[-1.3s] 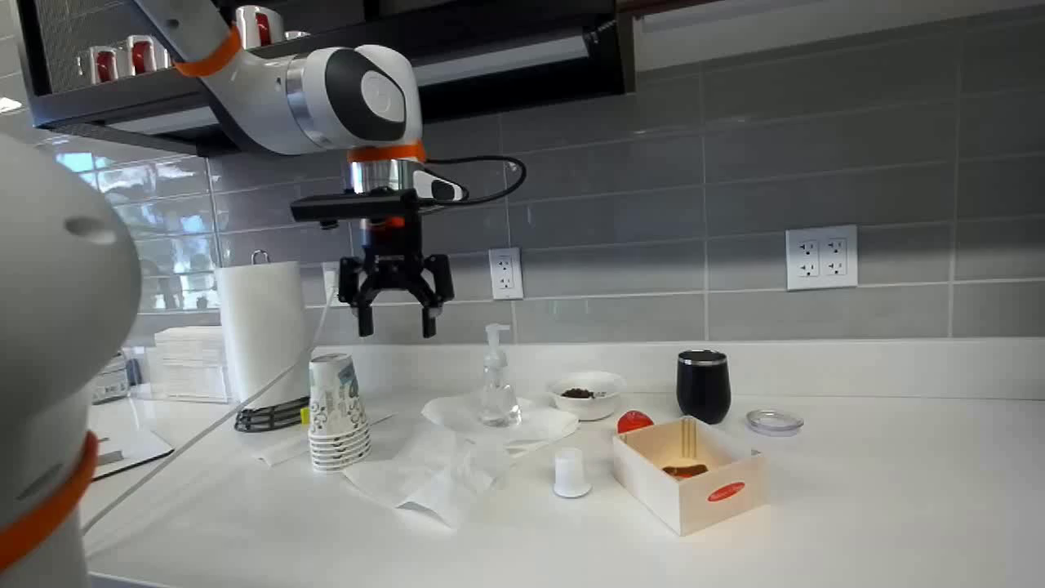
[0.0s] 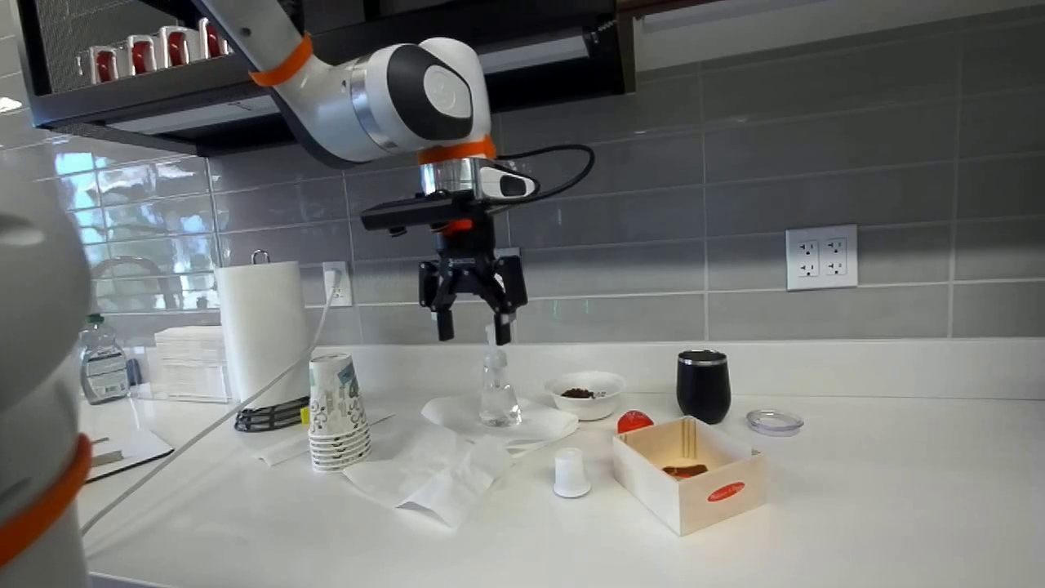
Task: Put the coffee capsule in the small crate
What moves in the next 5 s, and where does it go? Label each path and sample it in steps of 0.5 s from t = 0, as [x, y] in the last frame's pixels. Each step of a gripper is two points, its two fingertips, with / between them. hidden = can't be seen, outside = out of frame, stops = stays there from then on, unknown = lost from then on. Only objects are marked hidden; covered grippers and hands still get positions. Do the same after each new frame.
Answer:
white coffee capsule: [570, 472] [570, 472] [570, 472] [570, 472] [570, 472] [567, 471] [568, 459] [585, 418] [645, 403] [675, 407] [684, 410]
gripper: [503, 341]/[449, 339] [554, 381]/[504, 372] [566, 426]/[521, 412] [590, 460]/[546, 441] [596, 473]/[559, 456] [586, 474]/[568, 465] [584, 469]/[567, 460] [602, 422]/[584, 414] [664, 409]/[646, 398] [696, 414]/[680, 400] [714, 415]/[698, 403]

